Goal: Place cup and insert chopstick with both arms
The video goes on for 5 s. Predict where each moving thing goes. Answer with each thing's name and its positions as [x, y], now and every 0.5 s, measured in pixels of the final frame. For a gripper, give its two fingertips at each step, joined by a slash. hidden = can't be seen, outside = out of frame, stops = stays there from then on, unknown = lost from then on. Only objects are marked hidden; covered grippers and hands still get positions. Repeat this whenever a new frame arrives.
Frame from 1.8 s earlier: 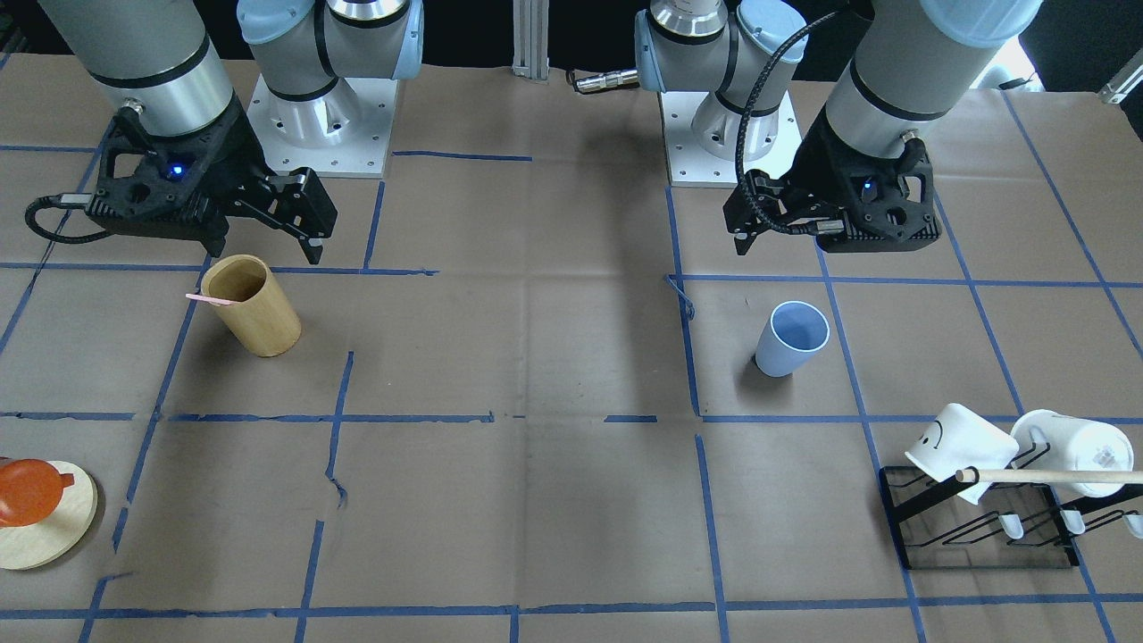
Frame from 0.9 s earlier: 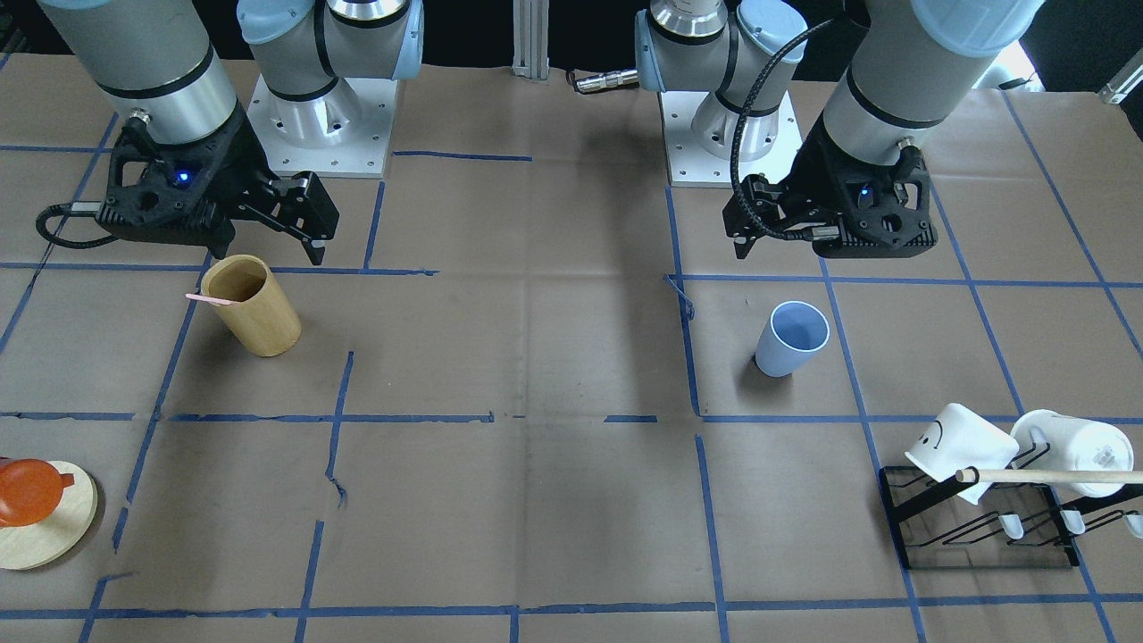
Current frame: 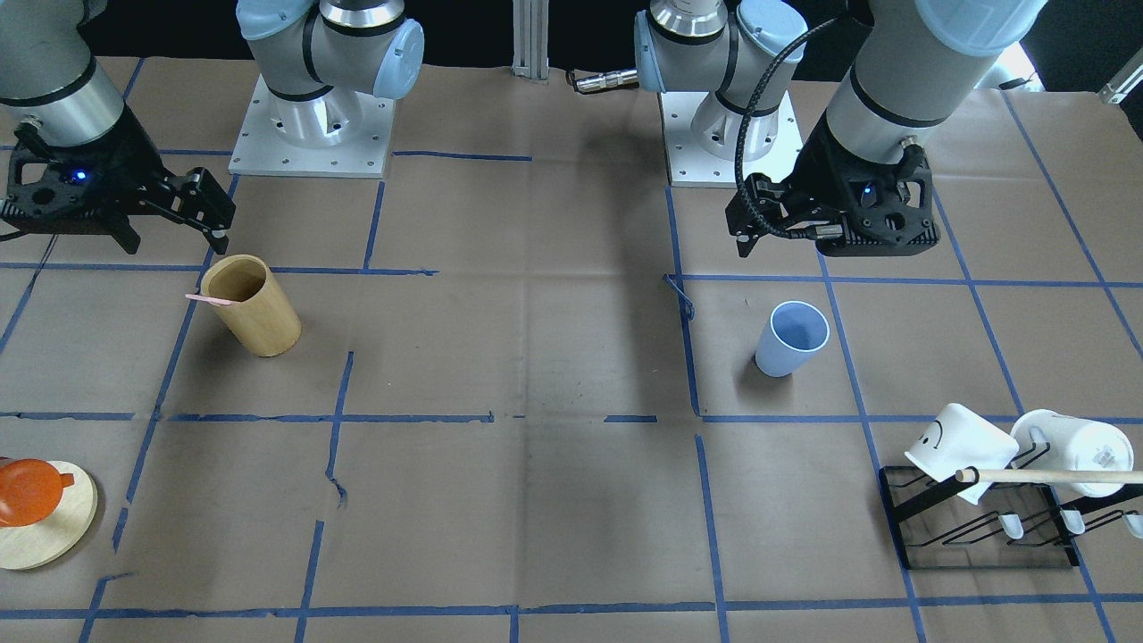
light blue cup: [791, 338] [791, 338] [791, 338] [791, 338] [791, 338] [790, 337] [788, 336] [765, 342] [729, 352] [580, 380] [533, 389]
pink chopstick: [214, 300] [214, 300] [214, 300] [213, 300] [207, 301] [194, 286] [169, 246] [189, 232] [238, 234] [266, 237] [272, 241]
robot's left gripper: [825, 249]/[745, 250] [820, 258]/[742, 260] [822, 259]/[745, 261] [819, 283]/[750, 287] [791, 299]/[731, 302] [786, 315]/[728, 318] [769, 322]/[741, 323] [756, 326]/[752, 326] [672, 350]/[668, 350] [536, 374]/[532, 375] [516, 378]/[501, 382]
robot's right gripper: [221, 250]/[138, 248] [236, 292]/[156, 289] [250, 306]/[173, 302] [236, 312]/[193, 310] [211, 313]/[204, 313] [177, 307]/[171, 307] [140, 256]/[133, 256] [184, 246]/[177, 246] [241, 257]/[234, 256] [257, 257]/[251, 257] [262, 264]/[256, 264]

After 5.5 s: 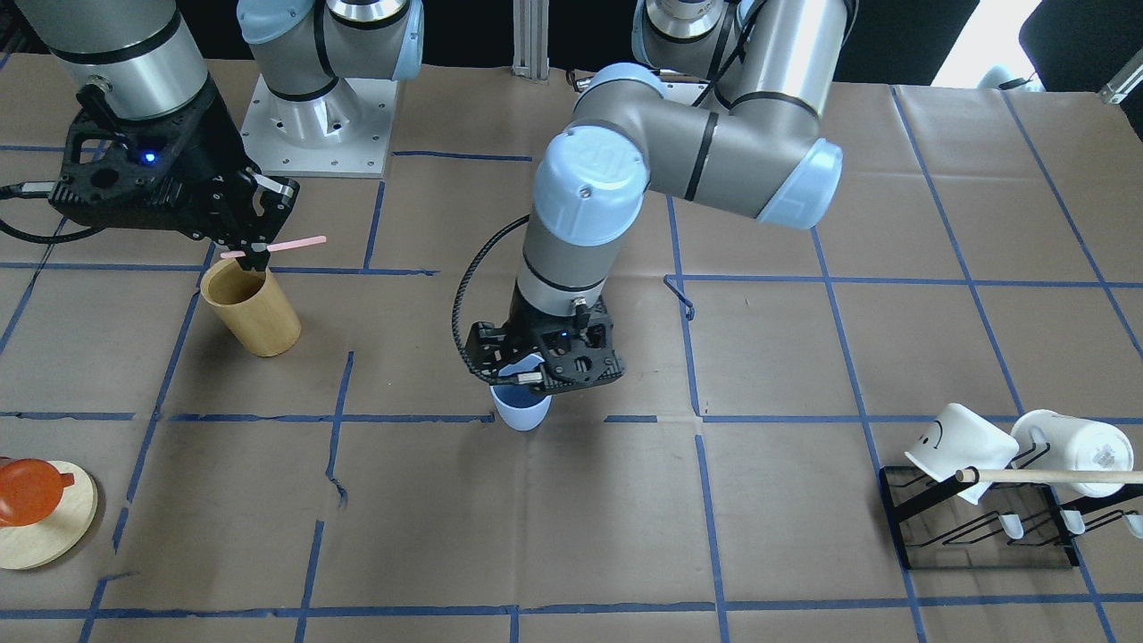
pink chopstick: [273, 246] [329, 280] [371, 305] hidden hidden hidden hidden hidden hidden [505, 404] [505, 404]
robot's left gripper: [562, 364]/[497, 375] [665, 305]/[586, 309] [766, 273]/[686, 279] [797, 231]/[716, 241] stops
robot's right gripper: [263, 267]/[256, 267] [275, 279]/[268, 278] [389, 337]/[382, 336] [493, 391]/[486, 390] [499, 415]/[493, 414] [500, 422]/[494, 421] [522, 423]/[459, 415] [415, 364]/[319, 358] [312, 277]/[214, 270] [302, 262]/[207, 253] [304, 259]/[208, 251]

